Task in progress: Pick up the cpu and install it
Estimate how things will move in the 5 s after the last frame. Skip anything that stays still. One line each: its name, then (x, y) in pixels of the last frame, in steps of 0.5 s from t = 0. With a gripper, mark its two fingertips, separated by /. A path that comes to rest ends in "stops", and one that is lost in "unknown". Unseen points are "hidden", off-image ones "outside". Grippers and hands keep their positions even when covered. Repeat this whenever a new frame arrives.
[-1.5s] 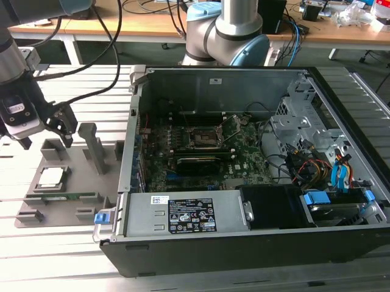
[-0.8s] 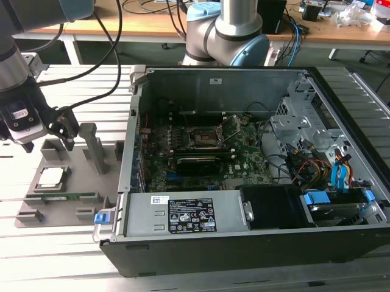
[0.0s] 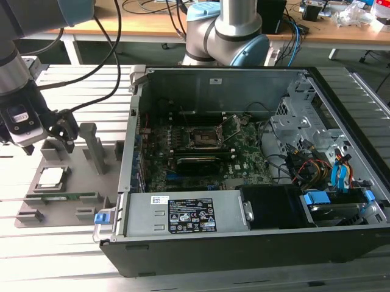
gripper: (70, 153)/(33, 155) (67, 158)/(30, 160) (67, 165)/(31, 167) (68, 171)/(31, 173) (69, 174)/(32, 177) (70, 176)/(34, 180) (71, 178)/(35, 182) (70, 179)/(38, 182) (70, 179)/(38, 182) (69, 179)/(37, 183) (65, 181)/(42, 183)

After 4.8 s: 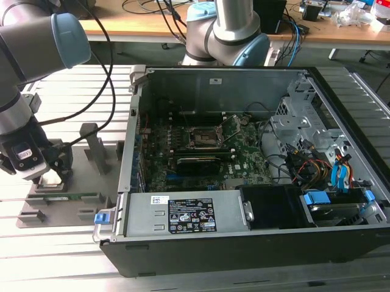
square silver CPU: (51, 177) (51, 177) (50, 177) (49, 178) (48, 177) (47, 175) (46, 173) (44, 172) (43, 170) (41, 168) (40, 166)
gripper: (66, 180)/(40, 183) (65, 181)/(41, 183) (63, 181)/(42, 183) (63, 181)/(41, 183) (62, 180)/(40, 182) (61, 179)/(39, 181) (60, 177)/(38, 180) (59, 176)/(37, 178) (58, 175)/(36, 177) (57, 173)/(35, 176) (56, 172)/(33, 174)

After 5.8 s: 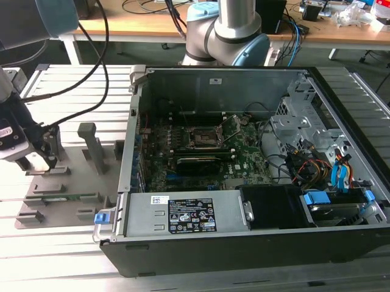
square silver CPU: (37, 162) (36, 161) (35, 159) (34, 156) (32, 155) (30, 153) (28, 150) (27, 148) (26, 147) stops
gripper: (54, 168)/(30, 170) (53, 166)/(29, 168) (51, 165)/(28, 167) (50, 163)/(26, 165) (49, 161)/(25, 163) (48, 159)/(23, 162) (46, 156)/(21, 159) (45, 155)/(20, 157) stops

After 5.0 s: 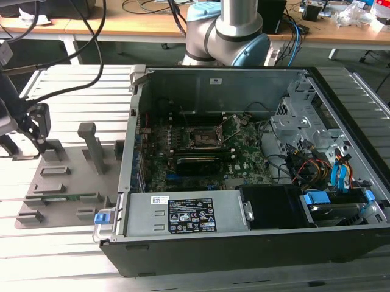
square silver CPU: (25, 145) (23, 144) (22, 143) (21, 142) (20, 140) (17, 136) (14, 131) (6, 121) (2, 110) (0, 99) (3, 96)
gripper: (44, 153)/(18, 155) (43, 152)/(18, 154) (42, 150)/(16, 152) (41, 149)/(15, 151) (40, 147)/(14, 149) (37, 143)/(11, 145) (33, 137)/(6, 139) (26, 126)/outside (20, 116)/outside (13, 106)/outside (9, 100)/outside

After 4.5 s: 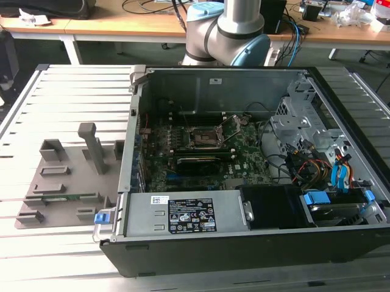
square silver CPU: (0, 99) (3, 96) (6, 94) (12, 92) (28, 92) (44, 92) (57, 92) (70, 92) (83, 92) (96, 92) (114, 92)
gripper: (13, 106)/outside (9, 100)/outside (23, 99)/outside (38, 99)/(6, 101) (51, 98)/(19, 100) (64, 98)/(33, 100) (78, 98)/(47, 100) (92, 98)/(62, 99) (103, 98)/(73, 99) (117, 97)/(87, 99) (133, 97)/(104, 99)

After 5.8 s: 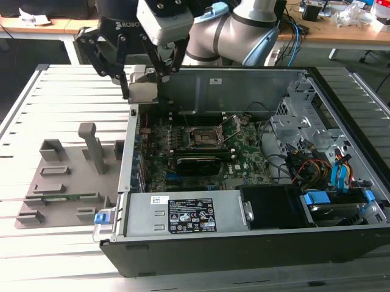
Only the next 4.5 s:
square silver CPU: (143, 92) (156, 92) (170, 92) (187, 94) (205, 98) (211, 102) (218, 106) (225, 110) (228, 113) (232, 117)
gripper: (159, 97)/(131, 98) (172, 96)/(143, 98) (188, 96)/(160, 98) (199, 96)/(172, 98) (218, 101)/(192, 103) (223, 104)/(198, 106) (228, 109)/(204, 110) (235, 112)/(211, 114) (243, 115)/(220, 117) (243, 118)/(221, 119)

